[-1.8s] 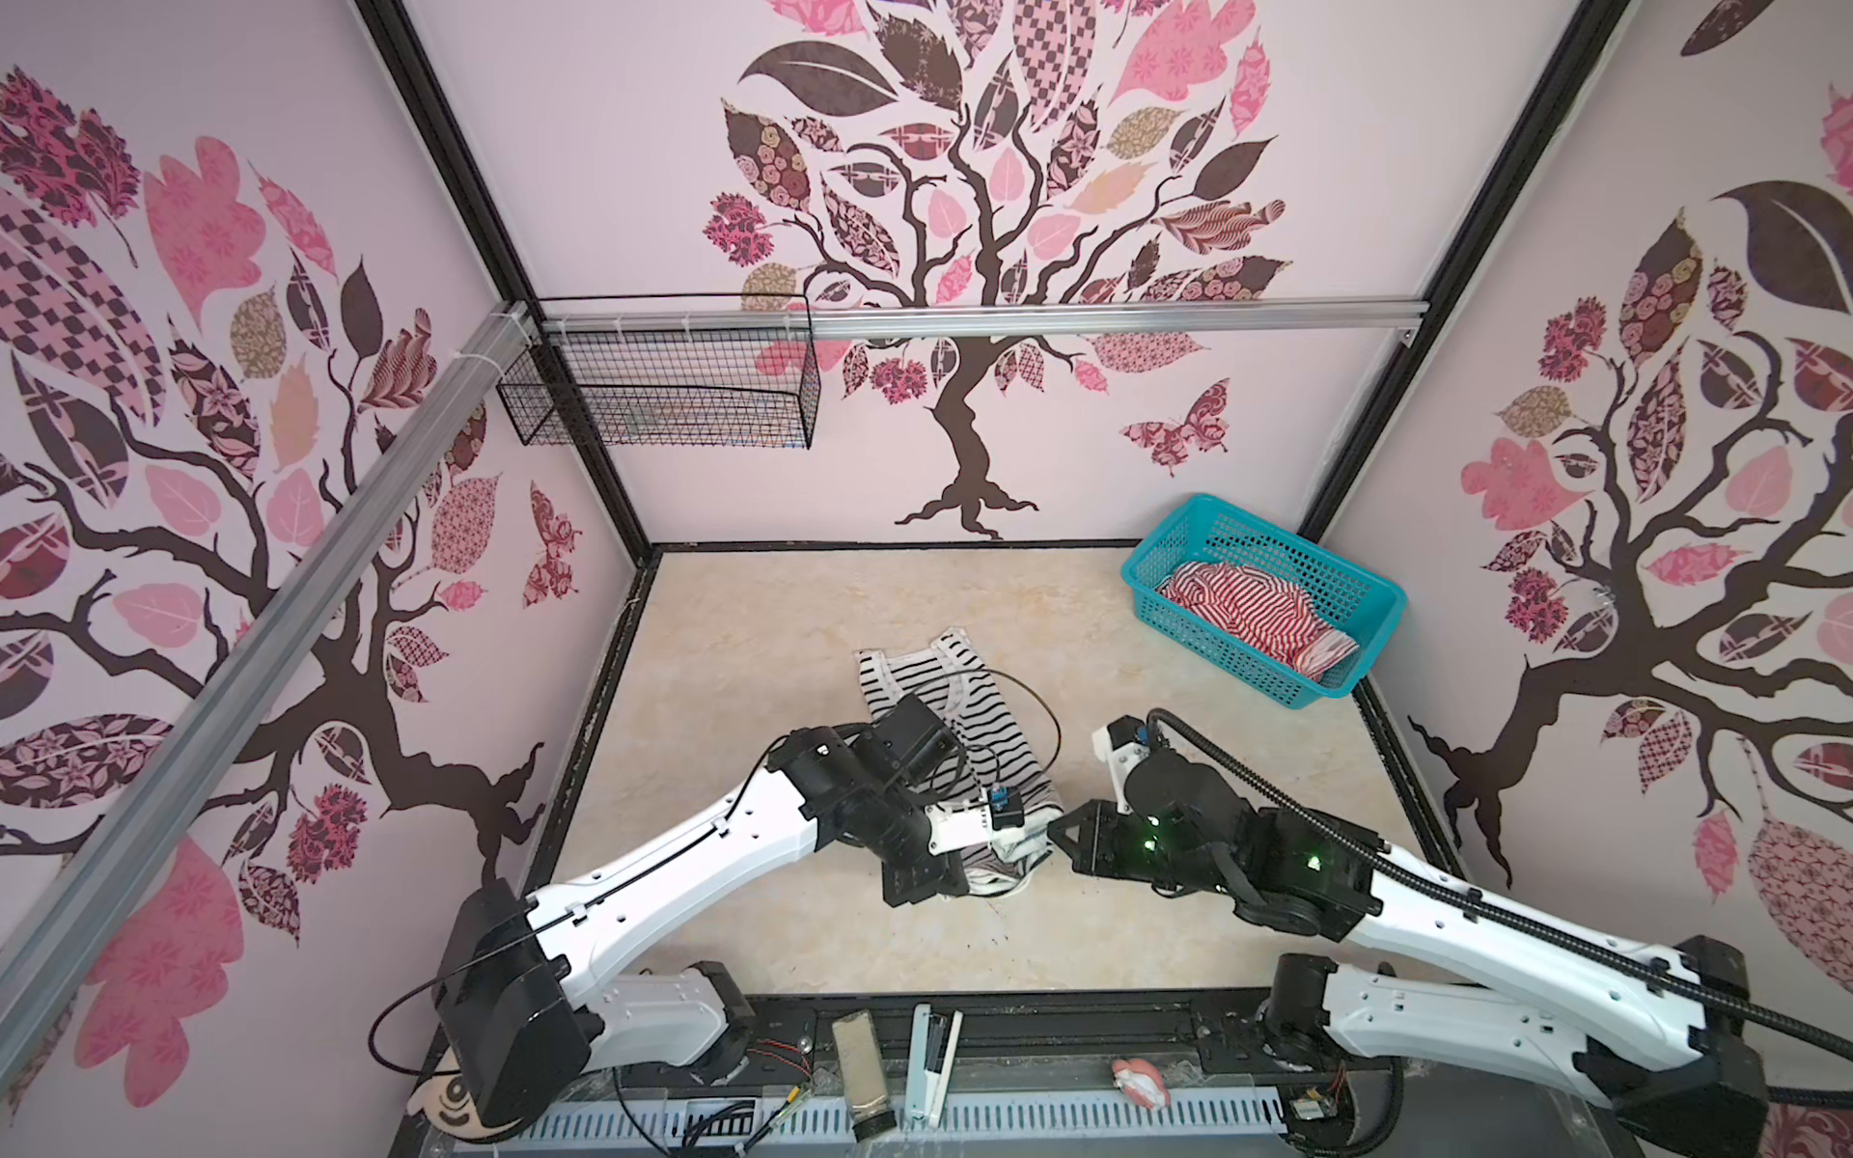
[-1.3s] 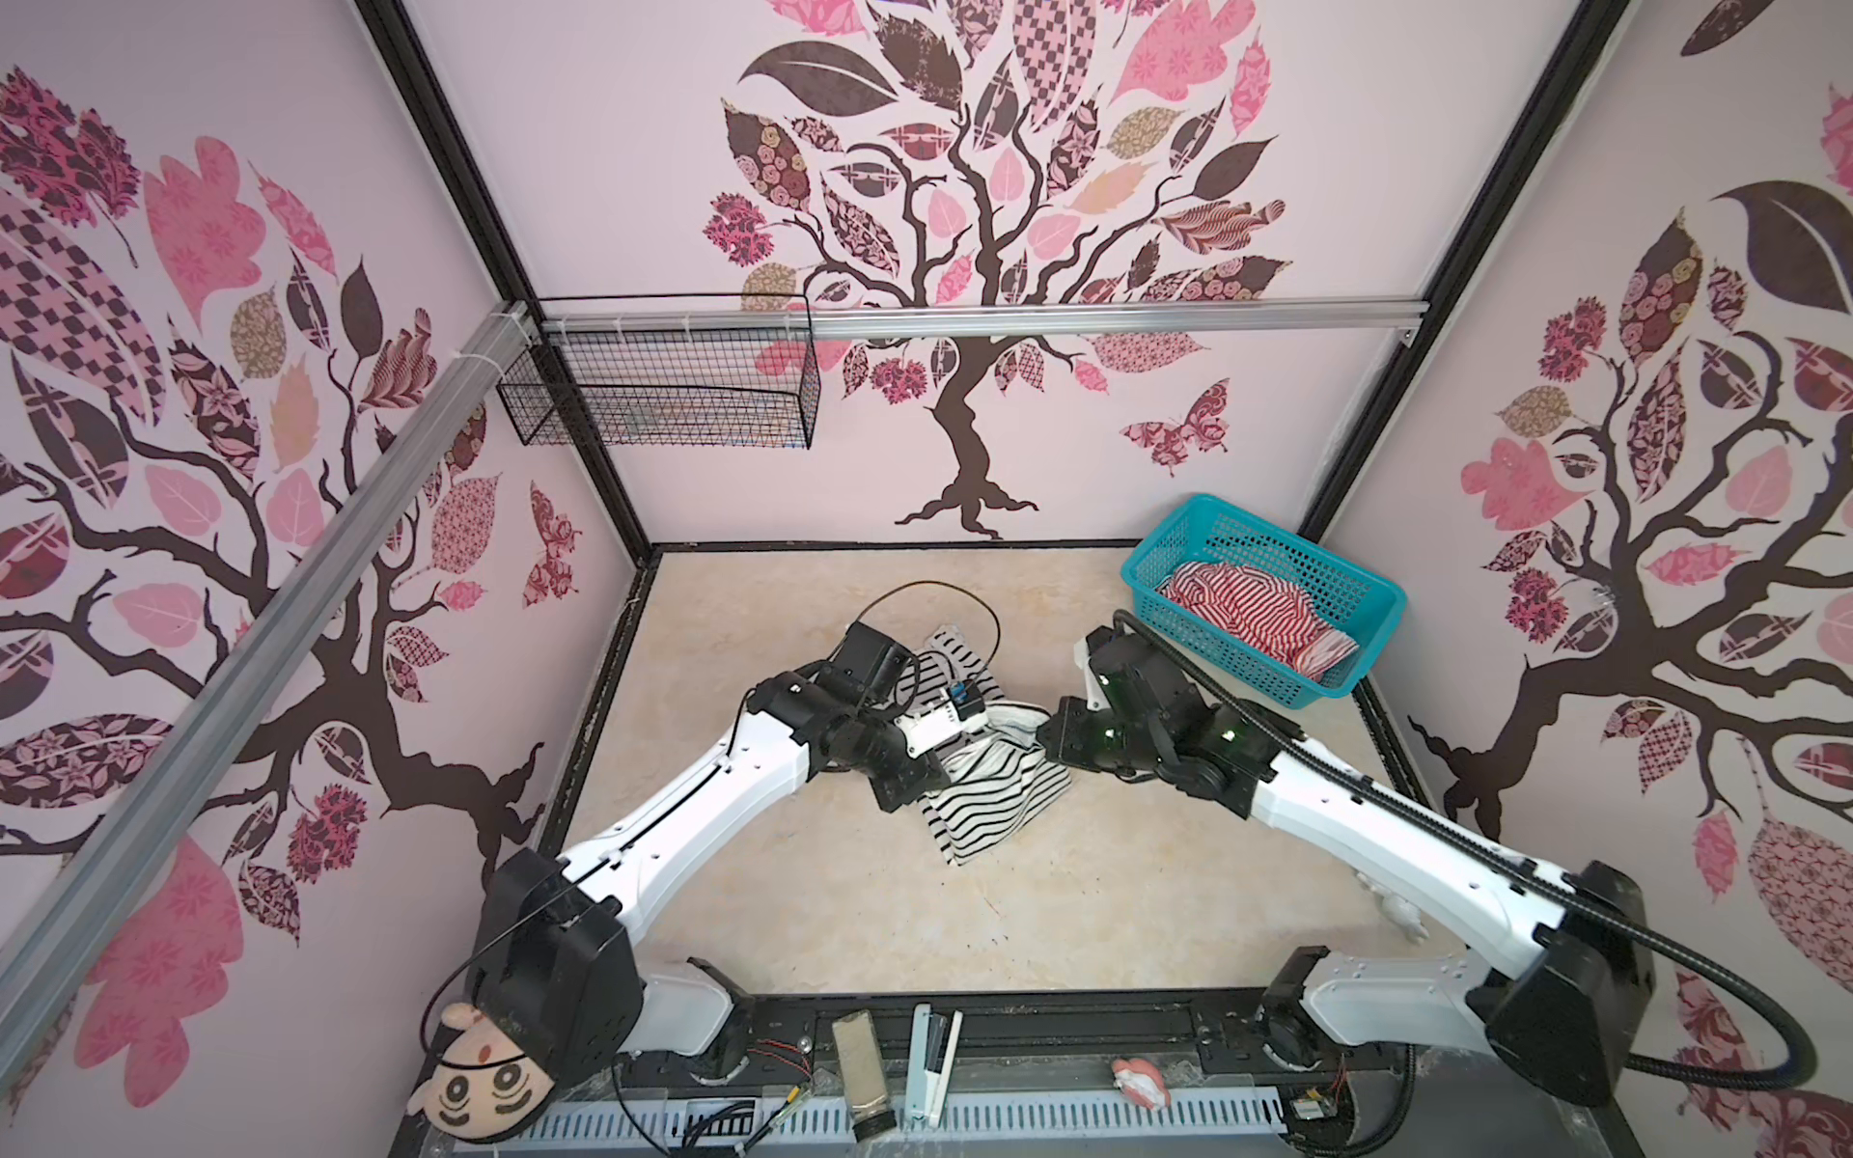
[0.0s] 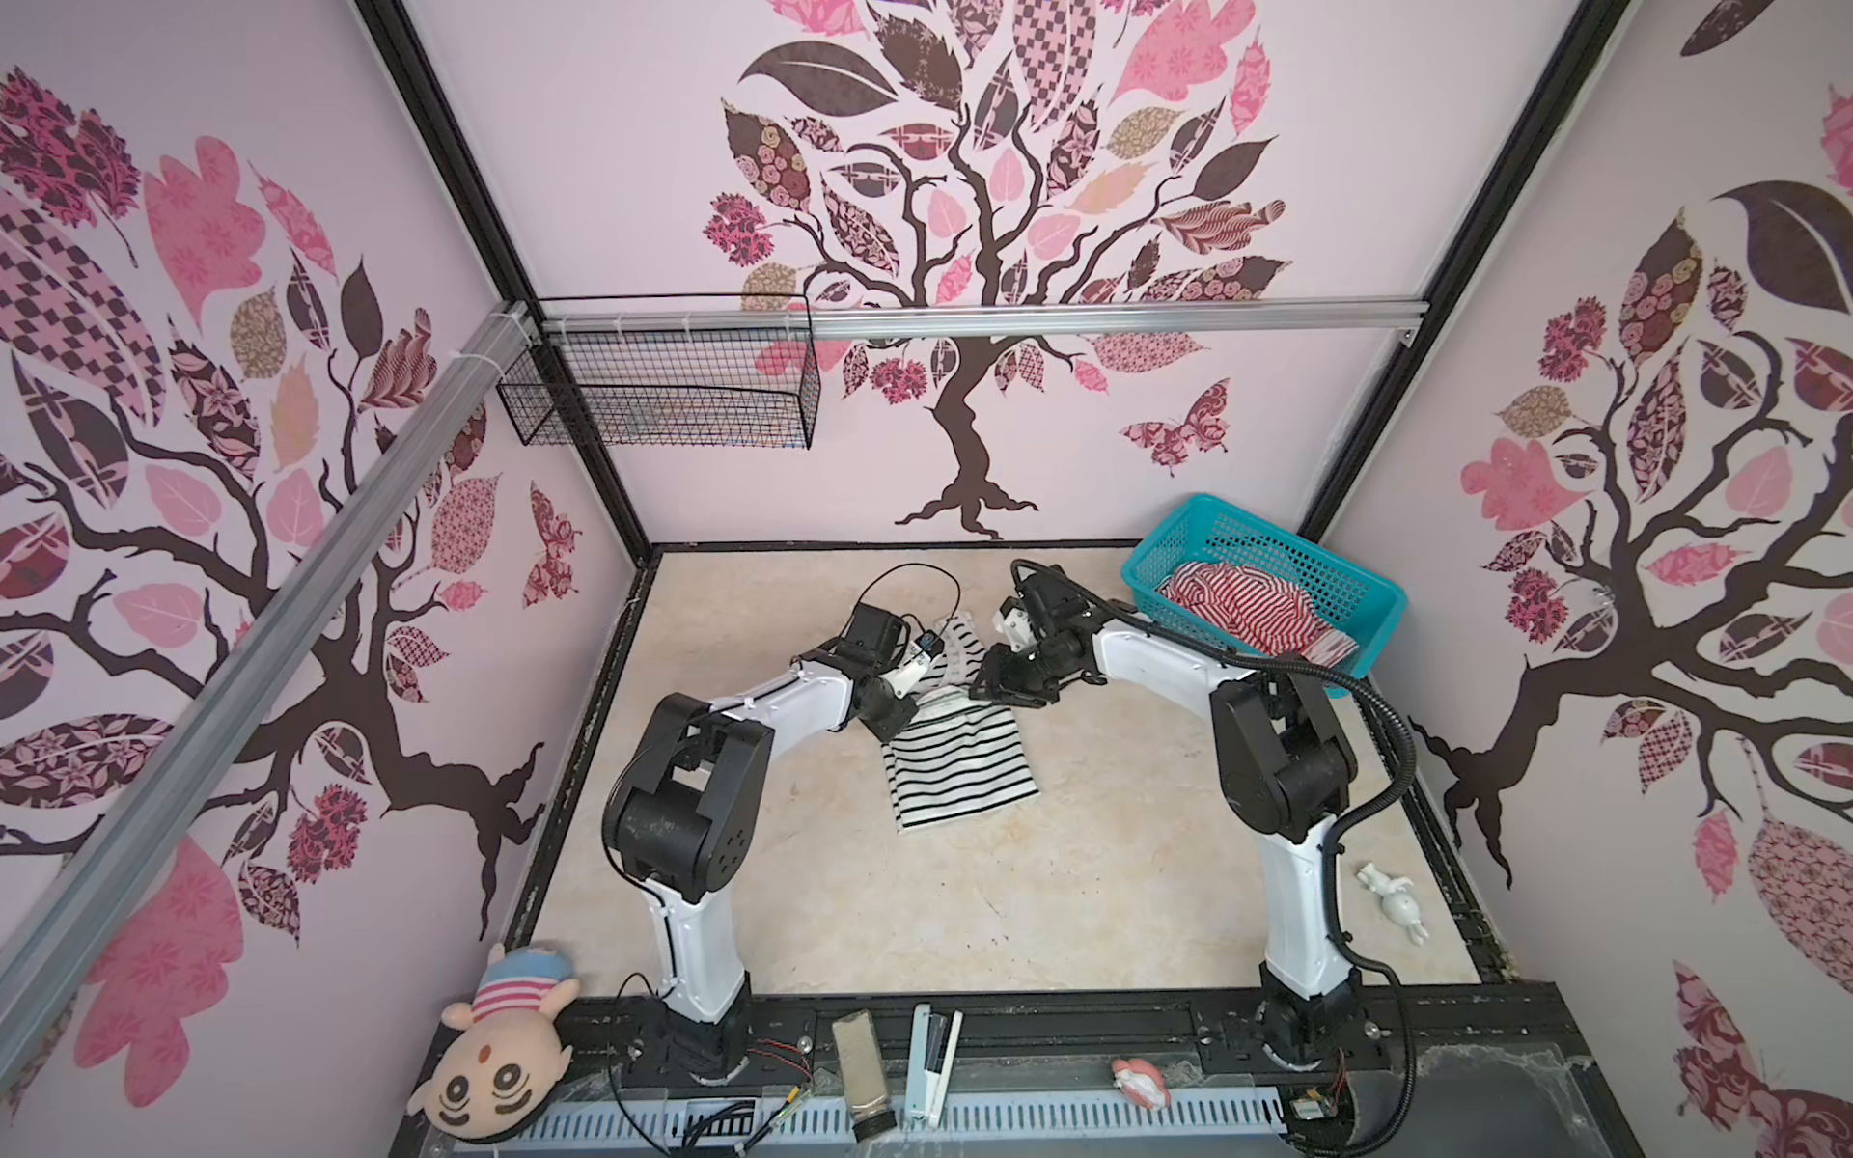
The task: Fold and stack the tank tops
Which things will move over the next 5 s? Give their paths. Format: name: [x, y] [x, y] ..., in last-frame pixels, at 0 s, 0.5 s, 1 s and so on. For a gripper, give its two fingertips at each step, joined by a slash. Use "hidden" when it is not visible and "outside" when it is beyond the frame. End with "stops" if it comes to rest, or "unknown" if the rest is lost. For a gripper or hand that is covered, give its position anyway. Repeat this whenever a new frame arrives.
black and white striped tank top: [953, 730] [953, 730] [953, 730] [953, 730] [953, 730] [951, 728] [950, 727] [945, 725] [961, 750] [1002, 798] [1021, 819]
left gripper: [903, 727]/[912, 718] [882, 712]/[894, 701] [900, 720]/[912, 708] [883, 724]/[898, 711] [886, 785]/[901, 770] [903, 830]/[917, 816] [921, 851]/[934, 837] [929, 854]/[938, 842] [953, 852]/[962, 844] [984, 835]/[993, 827] [976, 826]/[985, 818]
right gripper: [970, 686]/[976, 698] [988, 686]/[994, 697] [975, 683]/[981, 695] [974, 680]/[983, 693] [1006, 738]/[1013, 754] [1022, 785]/[1030, 800] [1019, 793]/[1028, 805] [1019, 787]/[1026, 798] [1032, 772]/[1038, 784] [1045, 739]/[1051, 750] [1026, 722]/[1032, 734]

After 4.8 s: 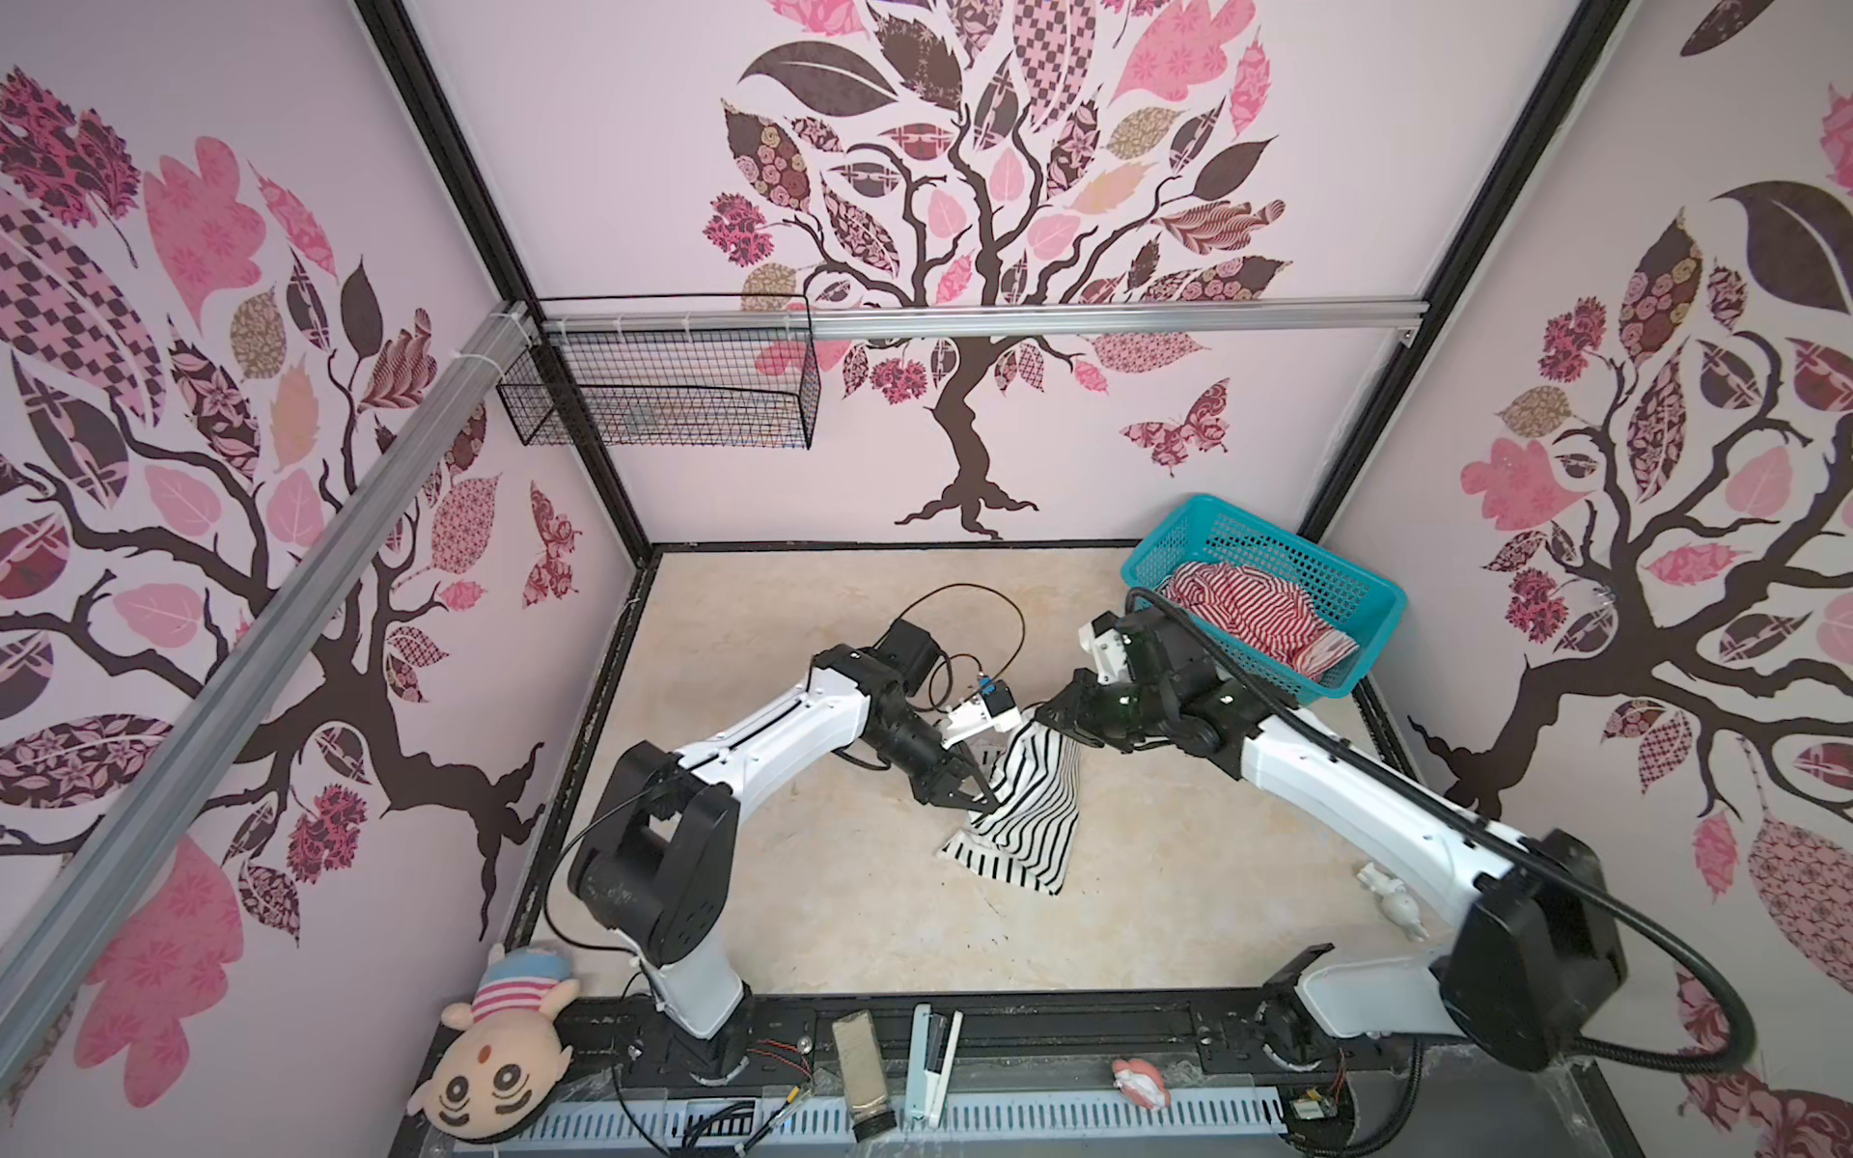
black and white striped tank top: [1019, 811] [1025, 831] [982, 785] [915, 747] [936, 807] [944, 822] [926, 794] [899, 758] stops
left gripper: [984, 808]/[993, 799] [964, 854]/[973, 845] [921, 753]/[929, 744] [871, 721]/[880, 712] [898, 843]/[907, 834] [904, 880]/[913, 871] [860, 812]/[869, 804] [819, 738]/[829, 728] [822, 703]/[834, 691] [842, 696]/[856, 683] [863, 689]/[877, 675]
right gripper: [1037, 709]/[1042, 721] [1010, 741]/[1016, 753] [999, 701]/[1005, 712] [973, 686]/[979, 698] [1004, 769]/[1010, 780] [1009, 779]/[1015, 791] [962, 719]/[968, 730] [921, 683]/[928, 693] [925, 688]/[933, 697] [934, 693]/[943, 703] [944, 698]/[953, 709]

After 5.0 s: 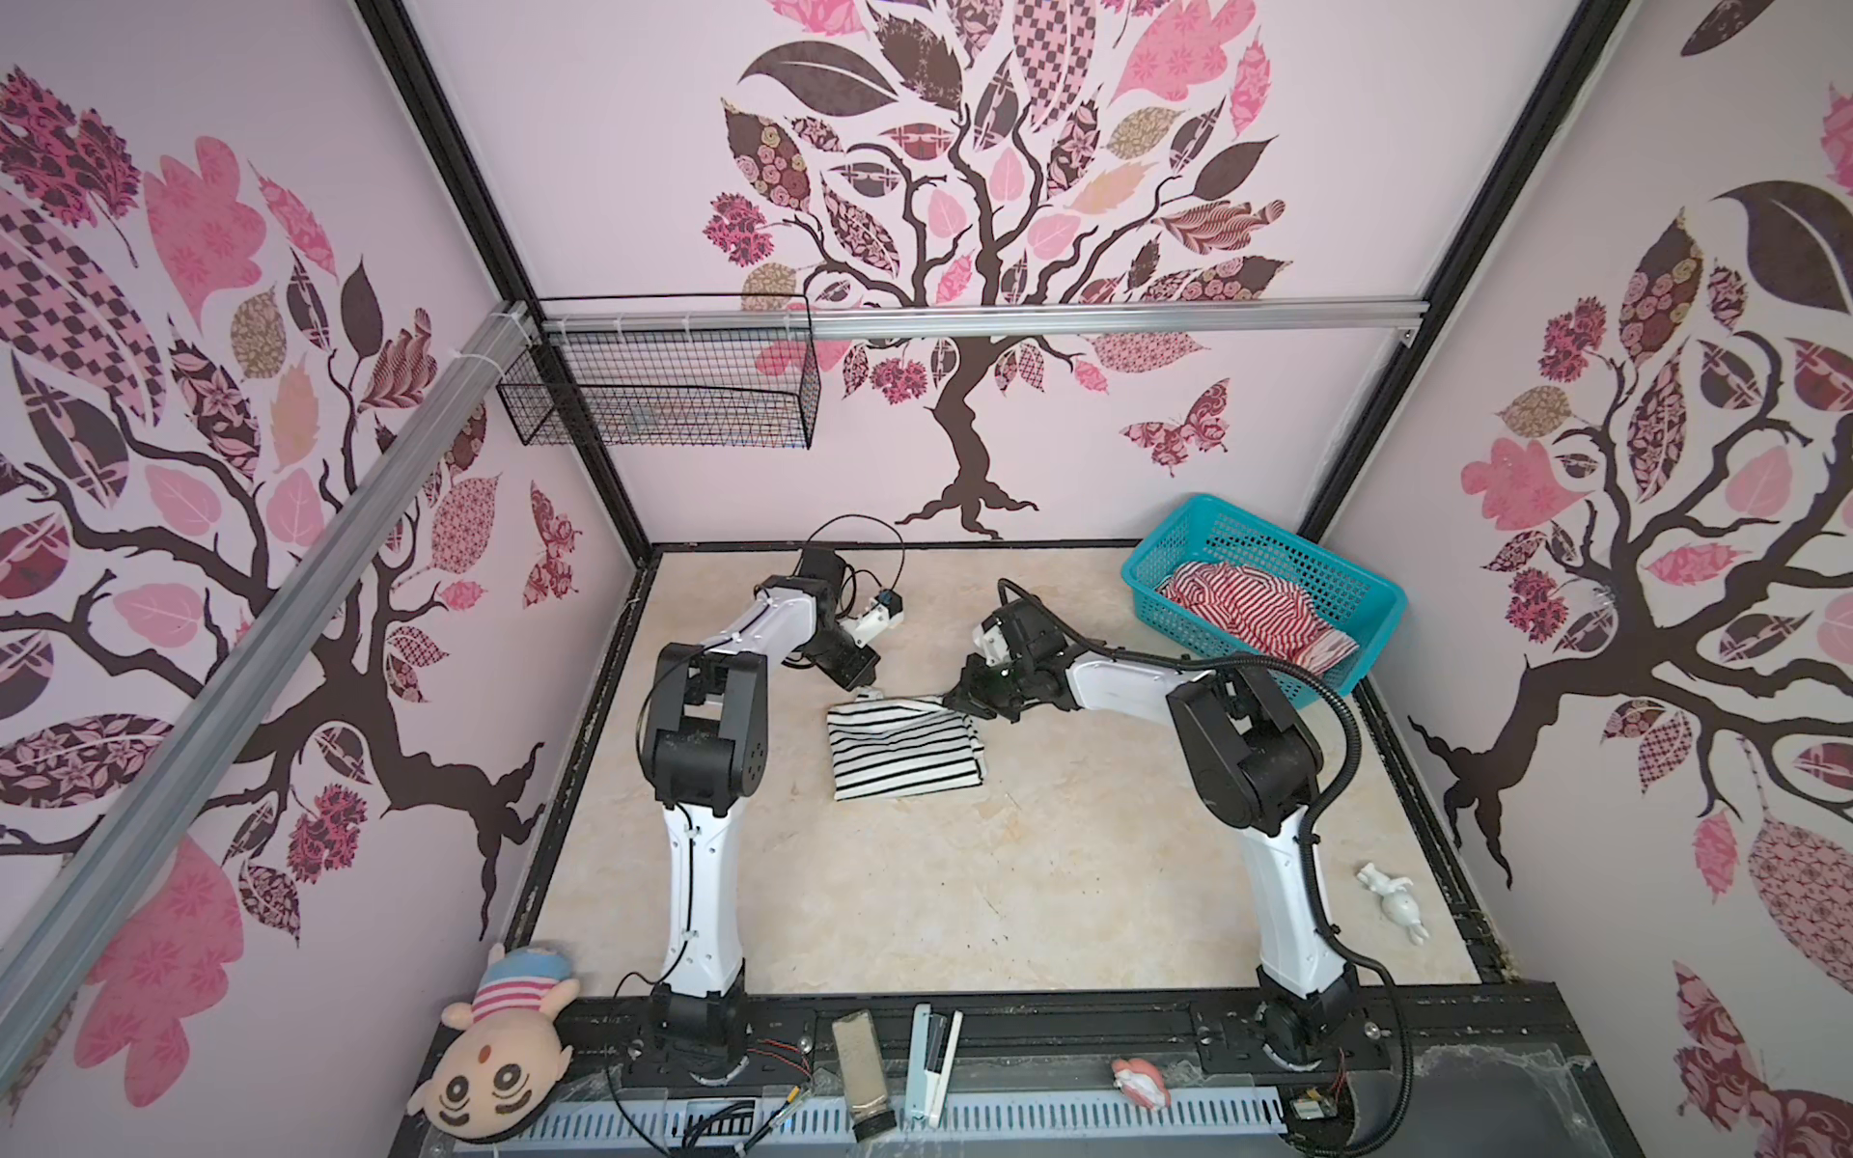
black and white striped tank top: [903, 747] [917, 745] [930, 742] [935, 742] [935, 743] stops
left gripper: [863, 689]/[877, 675] [863, 694]/[877, 681] [863, 699]/[877, 687] [869, 716]/[883, 705] [881, 742]/[891, 732] [892, 767]/[900, 758] [886, 773]/[895, 764] [883, 727]/[895, 718] [881, 727]/[892, 718] [908, 747]/[920, 739] [915, 780]/[926, 772]
right gripper: [944, 698]/[953, 709] [954, 690]/[962, 702] [963, 683]/[972, 695] [966, 682]/[975, 694] [965, 686]/[974, 697] [964, 689]/[973, 701] [964, 686]/[976, 698] [964, 753]/[973, 764] [967, 765]/[975, 776] [958, 730]/[966, 742] [967, 737]/[976, 749]

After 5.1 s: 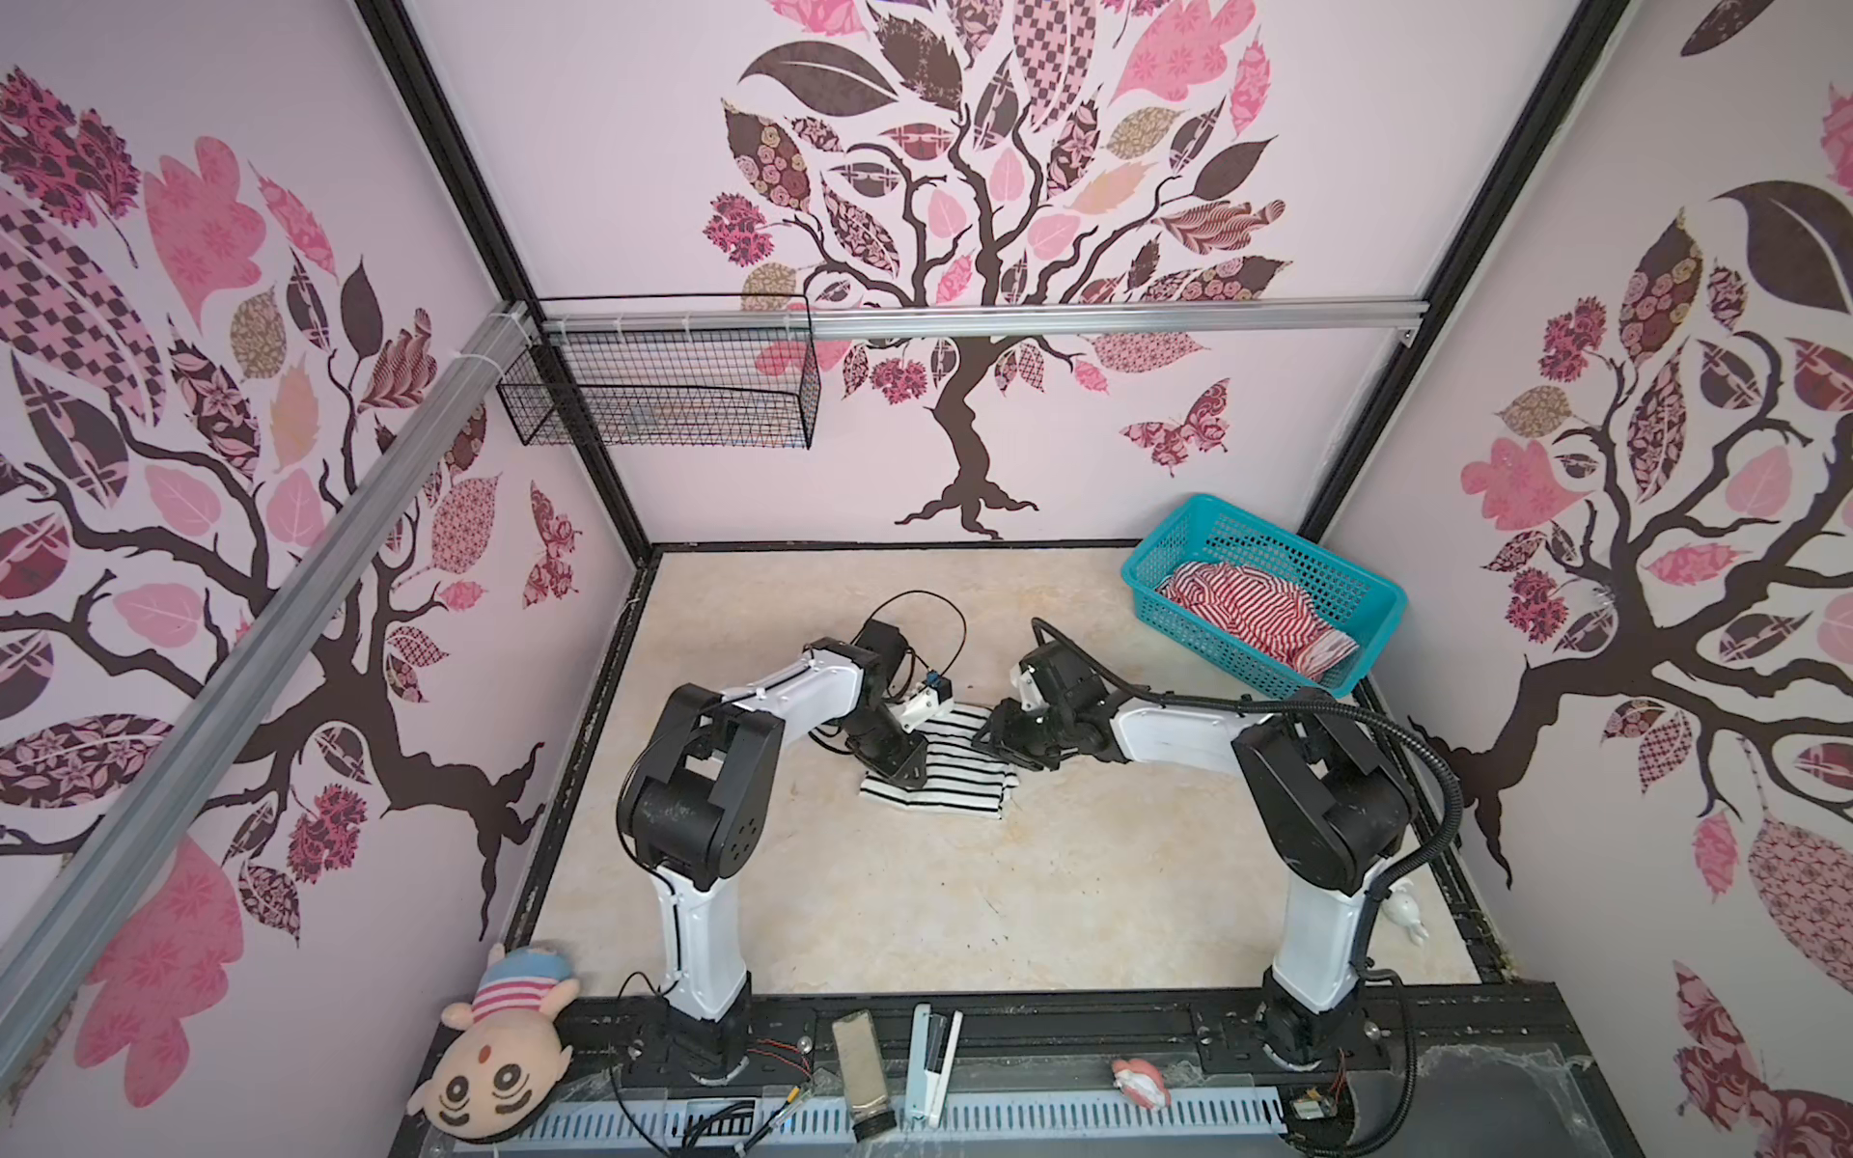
black and white striped tank top: [941, 756] [900, 741] [913, 739] [880, 736] [740, 764] [725, 769] [720, 771] [698, 773] [669, 773] stops
left gripper: [915, 787]/[926, 779] [871, 773]/[883, 764] [920, 753]/[932, 744] [886, 750]/[898, 741] [741, 775]/[753, 767] [776, 765]/[790, 757] [819, 761]/[834, 752] [788, 796]/[802, 784] [747, 793]/[761, 782] stops
right gripper: [970, 741]/[979, 753] [973, 730]/[982, 744] [986, 737]/[994, 752] [992, 741]/[1001, 753] [984, 734]/[993, 747] [1008, 710]/[1020, 727] [1059, 672]/[1073, 694] [1186, 599]/[1198, 624] [1251, 567]/[1268, 591] [1276, 570]/[1291, 593] [1256, 586]/[1272, 604]

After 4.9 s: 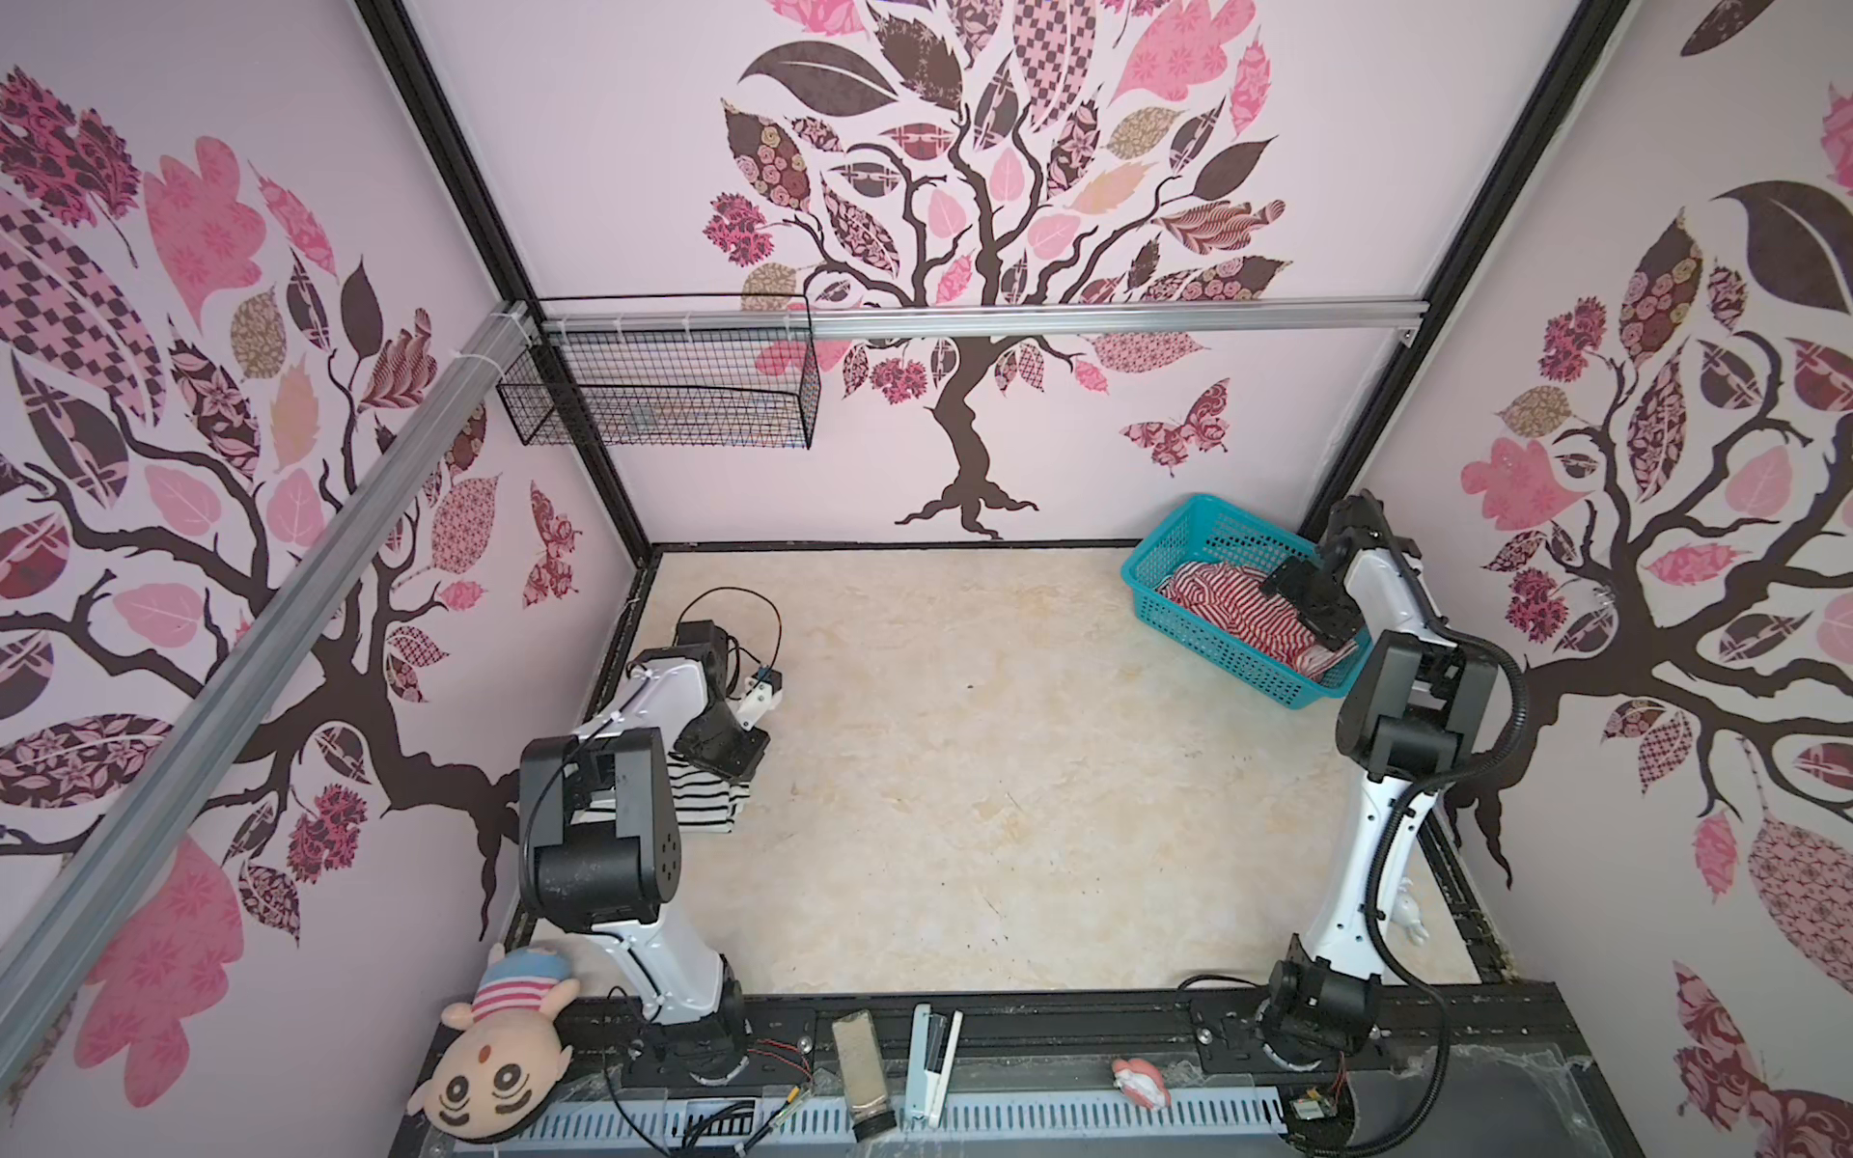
red and white striped tank top: [1254, 614] [1248, 611] [1250, 582] [1203, 540] [1071, 566] [945, 690] [976, 754] [984, 751] stops
left gripper: [741, 782]/[756, 770] [738, 779]/[753, 767] [738, 781]/[753, 770] [743, 778]/[759, 768] [748, 775]/[766, 766] [773, 775]/[789, 765] [824, 759]/[838, 748] [864, 711]/[876, 699] [888, 700]/[901, 688] [945, 771]/[960, 758] [981, 813]/[998, 799]
right gripper: [1262, 582]/[1280, 602] [1231, 602]/[1242, 614] [1264, 523]/[1273, 534] [1213, 427]/[1220, 439] [1098, 436]/[1104, 448] [1013, 610]/[1020, 622] [1053, 728]/[1061, 740] [1065, 753]/[1073, 767] [1053, 759]/[1067, 782] [1079, 748]/[1090, 767] [1091, 737]/[1099, 755]

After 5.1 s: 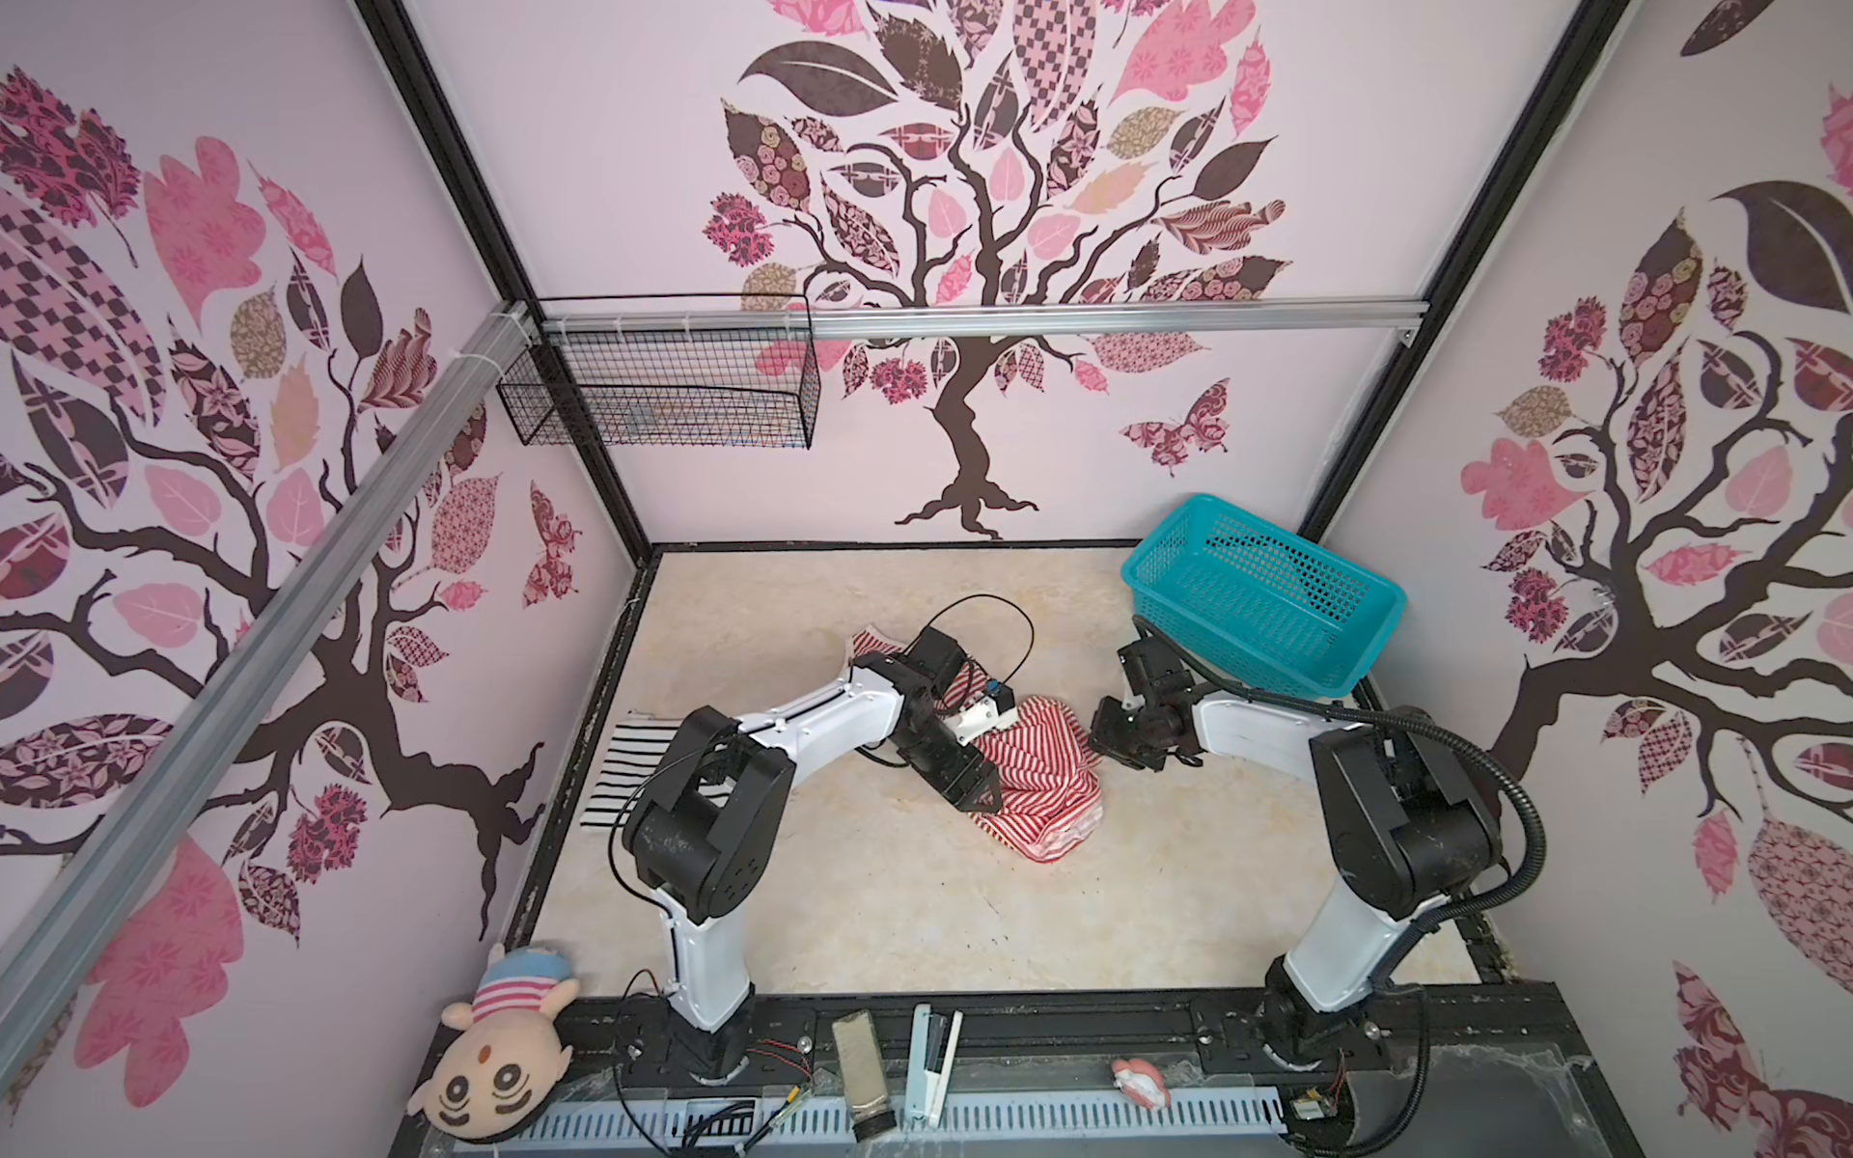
red and white striped tank top: [999, 753] [1002, 753] [1017, 764] [1019, 764] [1019, 764] [1014, 740] [993, 727] [964, 733] [935, 738] [944, 553] [924, 579]
left gripper: [982, 813]/[999, 799] [984, 816]/[1002, 802] [984, 816]/[999, 805] [990, 825]/[1002, 813] [997, 834]/[1006, 824] [959, 767]/[968, 757] [895, 673]/[903, 661] [833, 593]/[840, 581] [770, 513]/[776, 501] [790, 432]/[793, 420] [799, 567]/[802, 556]
right gripper: [1089, 735]/[1097, 753] [1097, 732]/[1103, 747] [1109, 732]/[1115, 744] [1112, 730]/[1118, 741] [1112, 730]/[1118, 741] [1115, 693]/[1121, 705] [1121, 639]/[1127, 650] [1126, 589]/[1132, 600] [1132, 539]/[1138, 550] [1080, 397]/[1083, 408] [1089, 576]/[1094, 587]

